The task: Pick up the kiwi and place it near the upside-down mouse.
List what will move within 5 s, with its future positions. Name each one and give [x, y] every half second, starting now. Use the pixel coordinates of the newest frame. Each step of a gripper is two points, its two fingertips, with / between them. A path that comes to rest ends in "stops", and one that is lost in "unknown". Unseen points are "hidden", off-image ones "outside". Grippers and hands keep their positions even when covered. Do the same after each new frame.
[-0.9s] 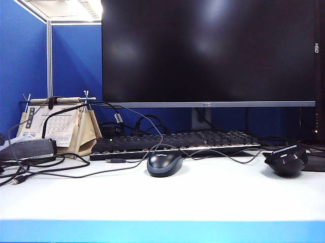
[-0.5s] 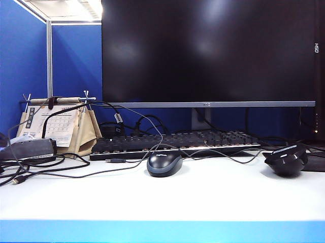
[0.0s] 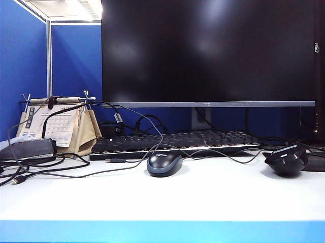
robot's left gripper: outside [129, 50]/[130, 49] outside outside outside outside outside outside outside outside outside
robot's right gripper: outside outside outside outside outside outside outside outside outside outside [273, 74]/[284, 86]

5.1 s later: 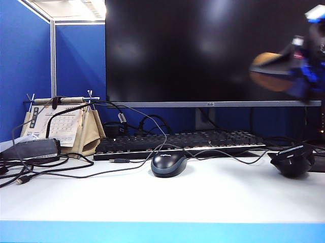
brown kiwi: [274, 72] [297, 87] [323, 102] [323, 138] [324, 160] [322, 173] [320, 173] [317, 173] [312, 176] stops
robot's left gripper: outside outside outside outside outside outside outside outside [95, 57]/[97, 56] outside outside
robot's right gripper: [258, 74]/[268, 86] [308, 93]/[321, 107] [310, 110]/outside [319, 149]/outside [321, 174]/outside [309, 187]/outside [291, 171]/outside outside outside outside outside

